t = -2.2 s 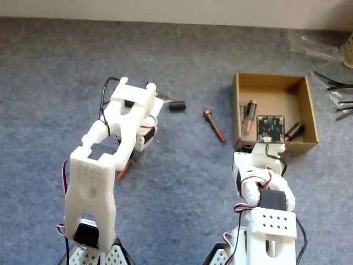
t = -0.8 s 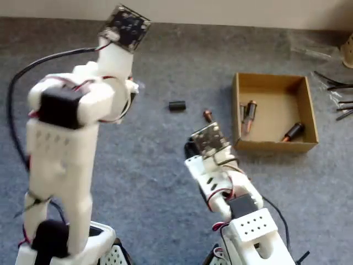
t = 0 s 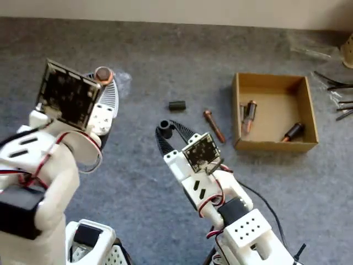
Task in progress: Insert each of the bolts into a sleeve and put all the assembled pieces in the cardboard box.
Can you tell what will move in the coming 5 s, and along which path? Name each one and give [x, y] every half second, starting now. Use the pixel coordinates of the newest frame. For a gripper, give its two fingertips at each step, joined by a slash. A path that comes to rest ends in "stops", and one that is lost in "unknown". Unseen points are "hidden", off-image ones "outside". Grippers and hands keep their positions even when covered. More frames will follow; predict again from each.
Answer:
copper bolt: [104, 76] [140, 85] [157, 94] [159, 98] [159, 103] [161, 111] [155, 115] [150, 115] [153, 116] [154, 118] [154, 120]
black sleeve: [165, 129] [166, 129] [171, 126] [172, 128] [172, 130] [173, 133] [172, 135] [168, 138] [167, 140] stops
left gripper: [95, 74]/[114, 76] [131, 83]/[149, 84] [149, 93]/[166, 95] [151, 97]/[168, 98] [151, 102]/[169, 104] [153, 110]/[170, 112] [147, 114]/[165, 115] [142, 114]/[161, 115] [145, 116]/[163, 116] [146, 118]/[164, 119] [146, 120]/[164, 121]
right gripper: [158, 129]/[170, 121] [159, 128]/[172, 123] [164, 128]/[177, 122] [165, 128]/[178, 121] [166, 130]/[178, 123] [166, 132]/[179, 126] [165, 134]/[178, 128] [161, 138]/[176, 131] [160, 141]/[176, 134] stops

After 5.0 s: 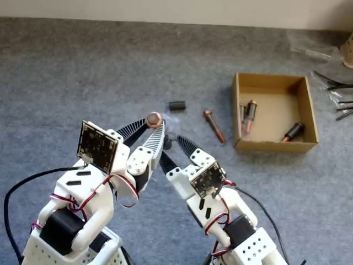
copper bolt: [154, 120] [157, 126] [157, 131] [158, 138] [160, 145] [177, 145] [204, 138] [236, 125] [255, 115] hidden [261, 108]
black sleeve: [166, 142] [163, 143] [161, 144] [159, 145] [160, 146] [177, 144] [204, 139] [236, 125] [255, 115] hidden hidden
left gripper: [146, 120]/[164, 121] [149, 125]/[167, 127] [150, 130]/[166, 132] [149, 131]/[172, 138] [141, 122]/[174, 135] [109, 113]/[145, 120] [99, 113]/[136, 118] [106, 124]/[140, 128] [111, 131]/[143, 134] stops
right gripper: [160, 144]/[176, 136] [158, 146]/[176, 139] [156, 148]/[173, 139] [153, 150]/[170, 139] [154, 151]/[171, 140] [169, 145]/[186, 138] [195, 138]/[212, 135] [228, 124]/[244, 123] [251, 107]/[267, 107] [256, 97]/[269, 98] [256, 101]/[268, 102]

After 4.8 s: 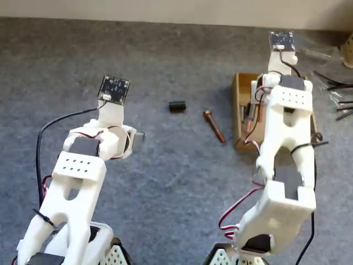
copper bolt: [261, 107] [262, 110] [260, 116] [259, 118] [259, 118] [259, 118] hidden [259, 118] stops
left gripper: [112, 131]/[144, 134] [112, 131]/[144, 134] [112, 131]/[144, 134] [112, 131]/[144, 134] [113, 130]/[145, 133] [108, 128]/[140, 130] [86, 121]/[118, 119] [79, 120]/[111, 116] [74, 120]/[106, 116] stops
right gripper: [255, 99]/[268, 100] [257, 104]/[268, 105] [254, 110]/[268, 111] [258, 102]/[276, 104] [250, 88]/[271, 88] [216, 87]/[237, 81] [198, 97]/[212, 84] [189, 109]/[193, 92] [180, 114]/[179, 97] [181, 116]/[179, 100] [182, 115]/[179, 101]

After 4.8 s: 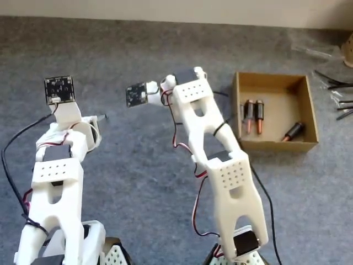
black sleeve: hidden hidden [177, 106] [178, 113] [179, 121] [180, 126] hidden hidden hidden hidden hidden
right gripper: [182, 116]/[179, 101] [182, 115]/[179, 101] [181, 113]/[179, 102] [182, 119]/[179, 108] [183, 126]/[179, 114] [183, 131]/[179, 119] [182, 132]/[177, 120] [180, 133]/[174, 122] [178, 132]/[174, 122] [175, 131]/[178, 121] [173, 130]/[180, 120]

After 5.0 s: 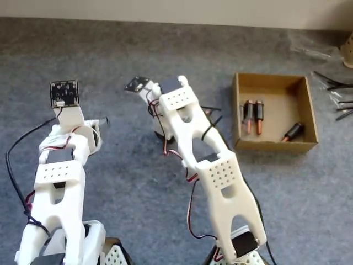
black sleeve: hidden hidden hidden hidden hidden [245, 135] [251, 142] [262, 144] [266, 144] [270, 145] [271, 145]
left gripper: [75, 122]/[107, 119] [75, 122]/[107, 119] [75, 122]/[107, 119] [79, 122]/[111, 119] [98, 124]/[130, 126] [127, 123]/[158, 131] [165, 108]/[193, 116] [185, 107]/[211, 110] [190, 113]/[214, 112] [189, 117]/[212, 113] [186, 122]/[205, 116]
right gripper: [173, 130]/[180, 120] [169, 116]/[178, 107] [177, 99]/[188, 90] [208, 103]/[222, 95] [226, 121]/[242, 115] [235, 139]/[253, 134] [242, 144]/[259, 141] [252, 146]/[269, 145] [257, 146]/[274, 145] [261, 146]/[277, 146] [263, 146]/[279, 146]

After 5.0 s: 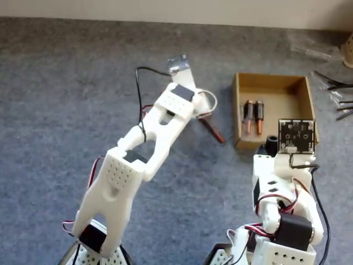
copper bolt: [211, 129] [208, 132] [209, 137] [212, 141] [213, 141] [213, 141] [213, 141] [213, 141] [213, 141] [205, 142] [198, 142]
left gripper: [186, 122]/[205, 116] [186, 124]/[200, 120] [190, 126]/[201, 125] [195, 128]/[204, 128] [197, 129]/[205, 128] [196, 127]/[205, 127] [195, 118]/[209, 115] [200, 137]/[211, 131] [200, 137]/[209, 131] [196, 135]/[205, 132] [193, 133]/[201, 132]

